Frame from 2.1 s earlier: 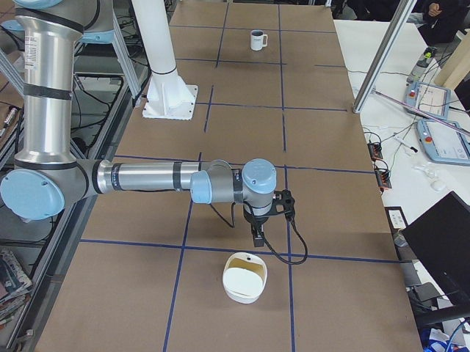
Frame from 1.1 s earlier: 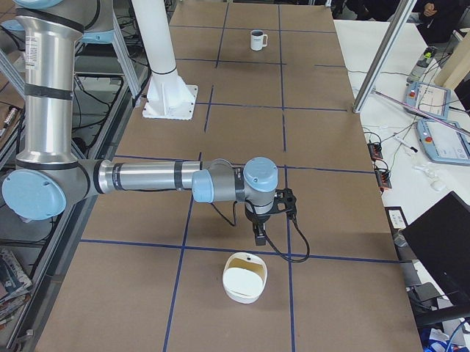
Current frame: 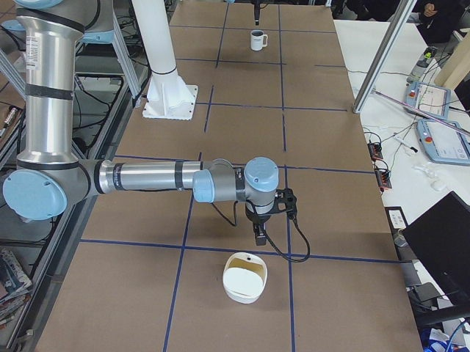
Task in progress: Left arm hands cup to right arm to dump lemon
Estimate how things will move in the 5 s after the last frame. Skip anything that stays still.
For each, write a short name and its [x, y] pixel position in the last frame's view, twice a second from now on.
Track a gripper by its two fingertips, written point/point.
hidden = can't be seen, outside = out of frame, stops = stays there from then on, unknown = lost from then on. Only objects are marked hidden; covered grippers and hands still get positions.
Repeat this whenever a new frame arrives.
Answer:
white mug: [258, 40] [258, 40] [258, 40] [259, 40] [267, 39] [275, 38] [276, 48] [276, 61] [276, 73] [272, 76] [269, 79]
robot's left gripper: [257, 21]/[257, 27] [257, 28]/[257, 35] [257, 33]/[257, 35] [257, 33]/[257, 33] [265, 28]/[265, 28] [274, 30]/[274, 30] [277, 42]/[277, 42] [276, 55]/[277, 55] [274, 64]/[274, 64] [270, 68]/[270, 68] [265, 72]/[265, 72]
robot's right gripper: [255, 216]/[259, 241] [255, 216]/[259, 241] [255, 216]/[259, 241] [255, 216]/[259, 241] [263, 209]/[270, 233] [281, 181]/[296, 198] [286, 144]/[304, 154] [281, 110]/[297, 117] [265, 83]/[279, 90] [258, 77]/[271, 84] [258, 77]/[271, 84]

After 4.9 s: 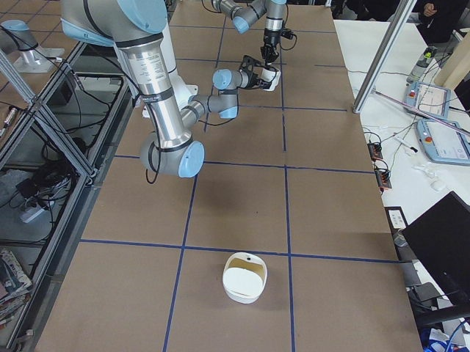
white mug: [269, 78] [267, 79] [264, 79] [264, 80] [266, 80] [271, 84] [290, 107] [303, 133] [283, 169] [269, 189] [255, 208]
robot's left gripper: [266, 71]/[267, 71] [262, 72]/[263, 72] [260, 72]/[260, 72] [261, 64]/[263, 66] [269, 49]/[277, 52] [270, 60]/[274, 67] [272, 58]/[270, 65] stops
robot's right gripper: [258, 77]/[271, 84] [258, 77]/[271, 85] [257, 78]/[270, 85] [258, 78]/[269, 85] [258, 80]/[269, 87] [263, 80]/[275, 88] [286, 98]/[296, 108] [298, 131]/[308, 144] [278, 166]/[285, 183] [257, 190]/[261, 212] [247, 201]/[248, 225]

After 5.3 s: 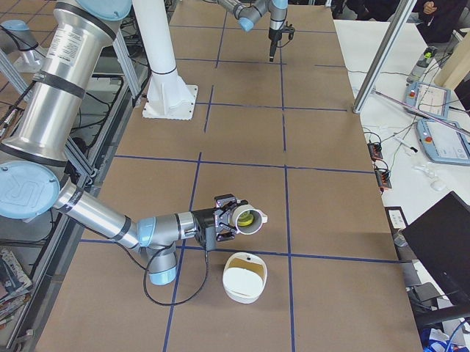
white mug: [248, 219] [248, 222] [249, 225] [249, 228] [248, 229] [247, 228] [246, 227] [244, 227] [244, 226] [243, 225] [246, 219]
lemon slice: [245, 219] hidden hidden hidden [250, 256] hidden hidden hidden hidden hidden hidden
robot's right gripper: [248, 203]/[247, 225] [251, 209]/[248, 226] [254, 217]/[250, 225] [254, 225]/[250, 225] [254, 227]/[250, 222] [252, 226]/[249, 221] [252, 226]/[248, 221] [249, 224]/[246, 218] [248, 224]/[245, 217] [247, 222]/[245, 221] [244, 213]/[244, 223]

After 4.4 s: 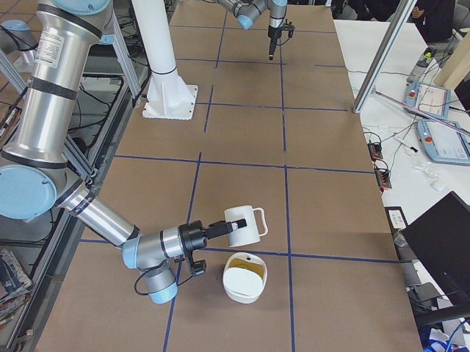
white mug: [243, 226] [246, 220] [249, 214] [259, 203] [278, 186] [296, 169] [300, 148] [295, 124] [289, 99] [285, 88] [281, 81]
robot's right gripper: [248, 222]/[245, 220] [245, 215]/[244, 223] [243, 203]/[243, 222] [259, 184]/[260, 208] [276, 173]/[281, 198] [288, 169]/[299, 187] [299, 146]/[312, 159] [301, 116]/[312, 125] [287, 94]/[295, 102] [279, 86]/[287, 94] [277, 79]/[284, 86]

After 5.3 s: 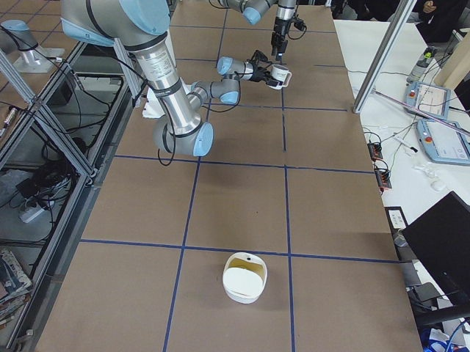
white mug: [279, 77] [278, 76] [276, 75] [275, 75] [275, 75] [277, 76] [278, 78] [288, 70] [297, 62] [297, 53] [285, 42]
robot's left gripper: [273, 57]/[277, 62] [274, 60]/[277, 64] [273, 61]/[276, 65] [271, 64]/[273, 67] [271, 65]/[272, 67] [272, 67]/[272, 68] [276, 70]/[276, 70] [287, 70]/[288, 71] [299, 59]/[300, 59] [297, 43]/[297, 43] [285, 29]/[285, 29]
robot's right gripper: [275, 76]/[282, 84] [272, 76]/[278, 83] [271, 74]/[278, 82] [271, 73]/[278, 80] [271, 73]/[278, 80] [270, 74]/[277, 82] [269, 75]/[276, 83] [267, 75]/[275, 83] [268, 73]/[276, 81] [281, 72]/[290, 81] [302, 97]/[312, 108]

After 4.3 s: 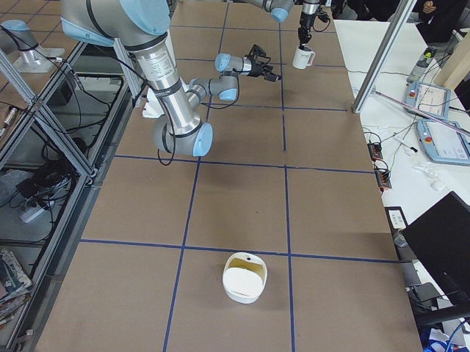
white mug: [303, 58] [290, 47] [277, 36] [266, 27] [264, 34] [262, 36] [261, 37] stops
robot's left gripper: [300, 51]/[300, 51] [292, 34]/[292, 34] [275, 24]/[275, 24] [265, 20]/[265, 20] [263, 27]/[263, 27] [261, 33]/[261, 33] [260, 33]/[260, 34] [263, 14]/[260, 20] outside outside outside
robot's right gripper: [273, 70]/[281, 78] [295, 84]/[304, 93] [309, 114]/[317, 129] [315, 147]/[324, 165] [307, 170]/[316, 192] [299, 174]/[307, 197] [297, 177]/[305, 199] [296, 180]/[303, 202] [289, 189]/[296, 212] [270, 213]/[274, 238] [258, 226]/[261, 252]

